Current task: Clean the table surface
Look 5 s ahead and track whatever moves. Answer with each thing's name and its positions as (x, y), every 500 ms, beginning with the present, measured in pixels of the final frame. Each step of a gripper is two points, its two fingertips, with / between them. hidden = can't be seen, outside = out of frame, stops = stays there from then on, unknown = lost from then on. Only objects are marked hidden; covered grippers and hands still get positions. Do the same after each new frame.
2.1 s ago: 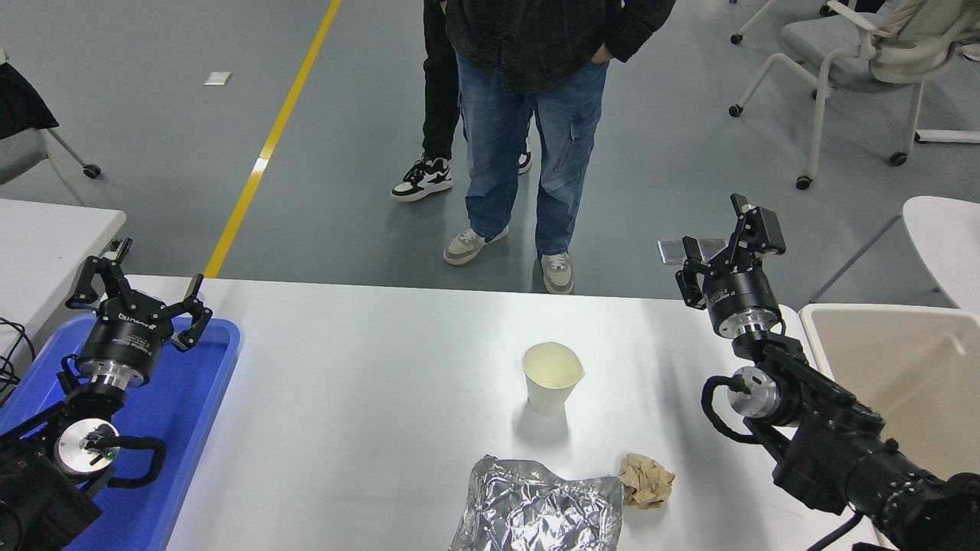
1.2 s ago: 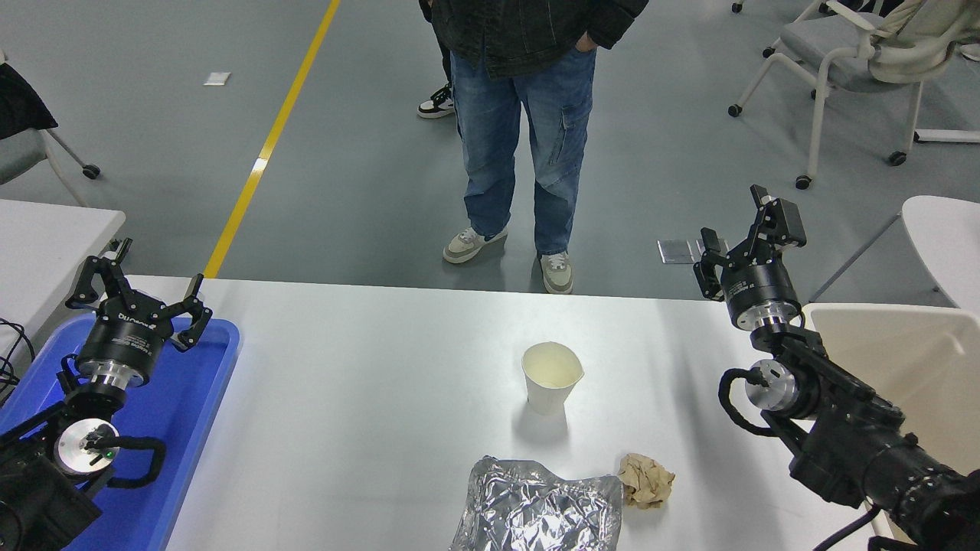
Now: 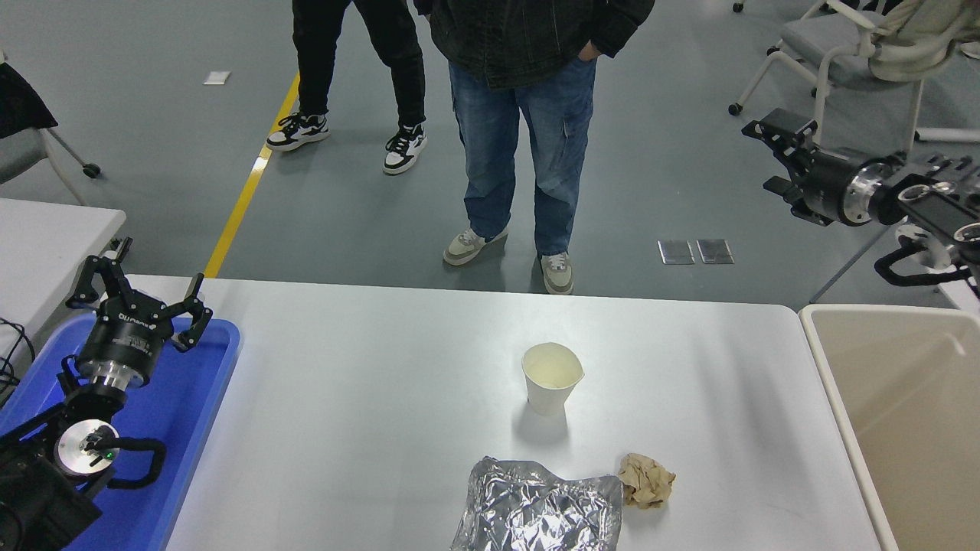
white paper cup: (551, 376) (551, 376) (551, 376) (551, 376) (551, 376) (551, 376) (553, 371) (555, 365) (550, 364) (544, 330) (571, 275)
robot's right gripper: (747, 128)/(764, 178) (654, 121)/(701, 146) (522, 234)/(574, 216) (525, 319)/(570, 292) (535, 350)/(578, 319) (548, 371)/(582, 342) (558, 360)/(568, 351) (562, 351)/(562, 351) (558, 356)/(558, 356) (549, 314)/(549, 314) (585, 258)/(585, 258)

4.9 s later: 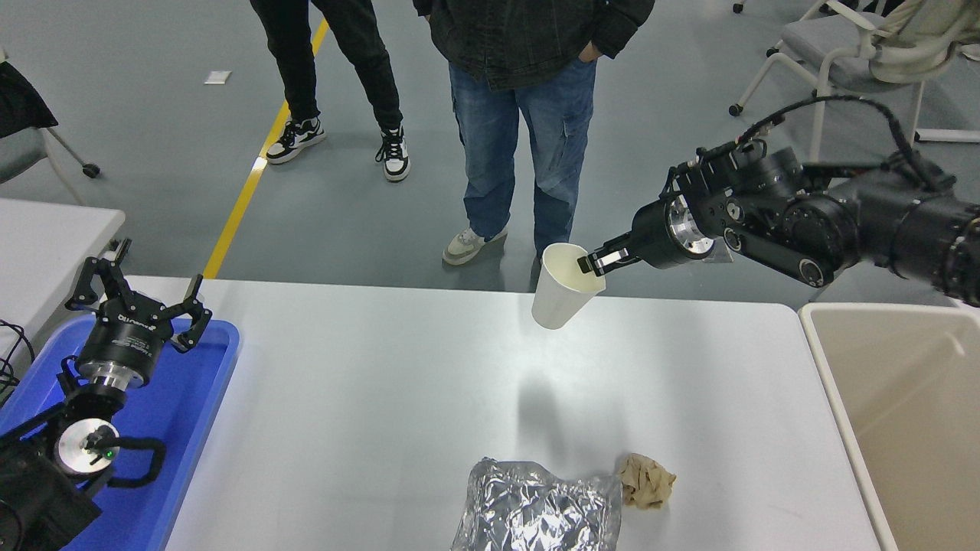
white paper cup: (565, 285) (607, 245) (686, 225) (804, 230) (903, 261) (950, 304) (957, 369) (948, 420) (945, 439) hidden hidden
robot's right gripper: (578, 271)/(578, 271) (611, 225)/(611, 225) (689, 210)/(689, 210) (846, 218)/(846, 218) (941, 264)/(941, 264) outside outside outside (965, 444)/outside (949, 421)/outside (942, 320)/outside

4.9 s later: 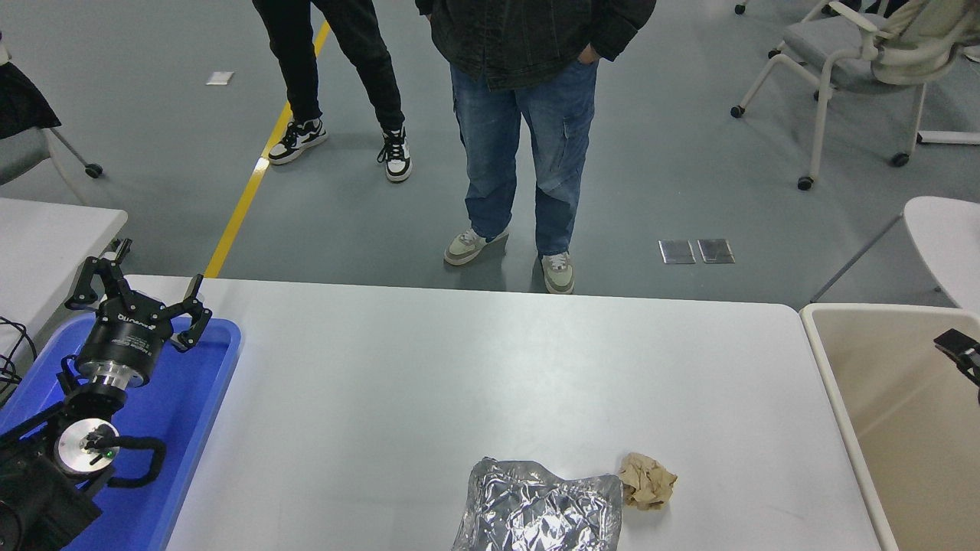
robot's right gripper: (943, 339)/outside (947, 256)/(963, 311) (957, 204)/(926, 263) (914, 202)/(869, 257) (889, 229)/(861, 287) (874, 225)/(887, 284) (857, 264)/(909, 299) (741, 314)/(799, 317) (641, 380)/(692, 362) (587, 410)/(633, 379) (569, 435)/(612, 400)

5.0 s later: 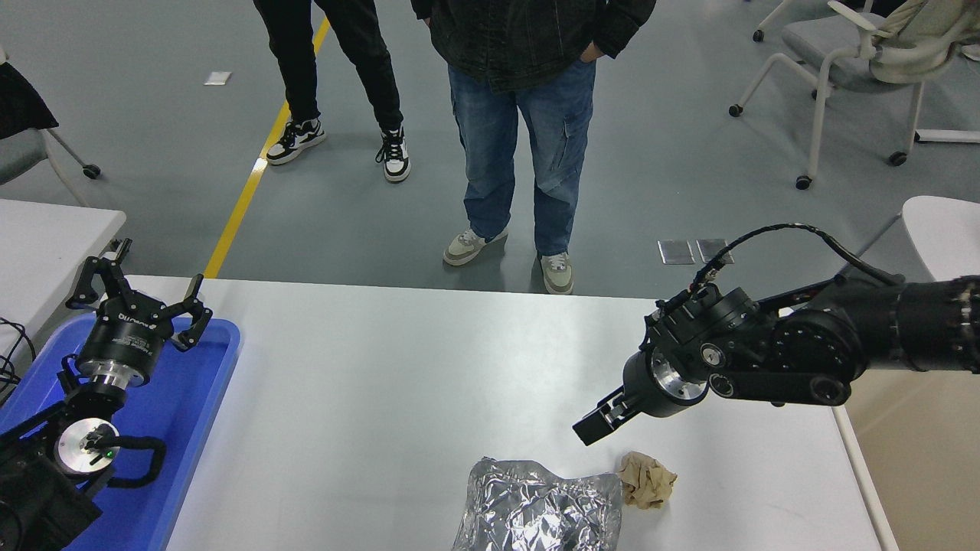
crumpled aluminum foil tray: (539, 514) (539, 514) (539, 514) (539, 514) (539, 514) (539, 514) (539, 515) (543, 517) (561, 525) (587, 522) (600, 513)
crumpled brown paper ball: (646, 481) (646, 481) (646, 481) (646, 481) (646, 481) (646, 481) (644, 478) (642, 478) (642, 480) (666, 464) (683, 456)
robot's right gripper: (570, 435)/(613, 400) (655, 446)/(704, 425) (718, 481)/(773, 474) (658, 497)/(708, 486) (620, 517)/(669, 502) (614, 539)/(663, 524) (598, 527)/(647, 514) (602, 529)/(653, 518) (619, 537)/(651, 528) (643, 532)/(643, 532) (652, 531)/(652, 531)

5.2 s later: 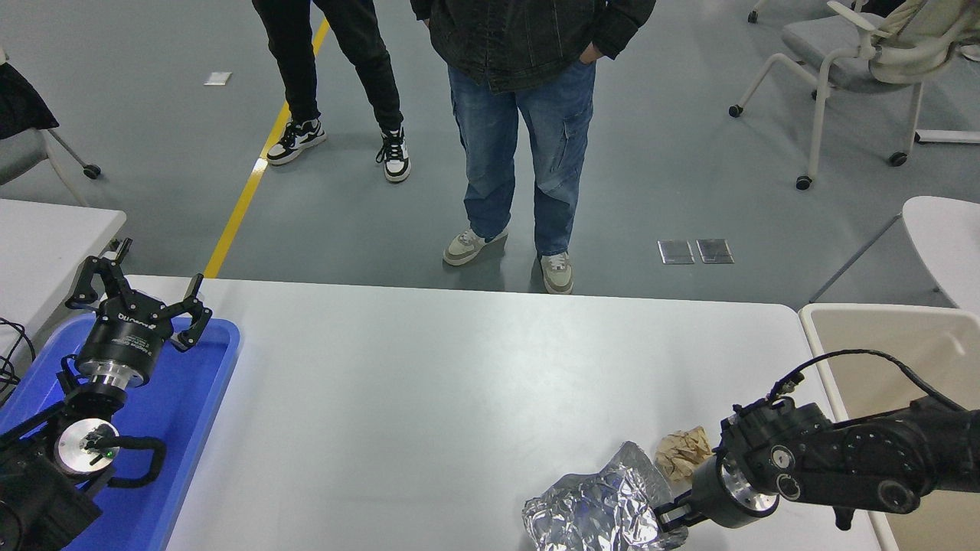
crumpled aluminum foil tray: (603, 511) (635, 482) (671, 461) (701, 396) (747, 325) (828, 281) (912, 277) (958, 306) (960, 359) (939, 404) (928, 433)
robot's right gripper: (658, 526)/(658, 526) (685, 498)/(685, 498) (727, 470)/(727, 470) (760, 405)/(760, 405) (796, 351)/(796, 351) (871, 322)/(871, 322) (969, 335)/(969, 335) outside outside outside outside

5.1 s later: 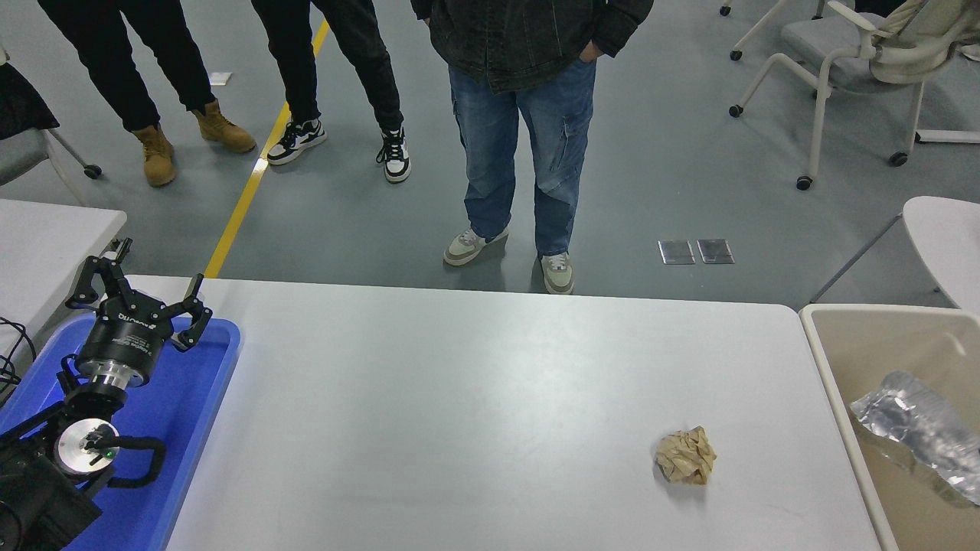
robot's right gripper: outside (978, 410)/outside outside outside outside/(968, 133) (943, 82)/(878, 141) (881, 180)/(822, 225) (859, 228)/(804, 270) (866, 207)/(825, 257) (827, 173)/(822, 225) (725, 214)/(769, 235)

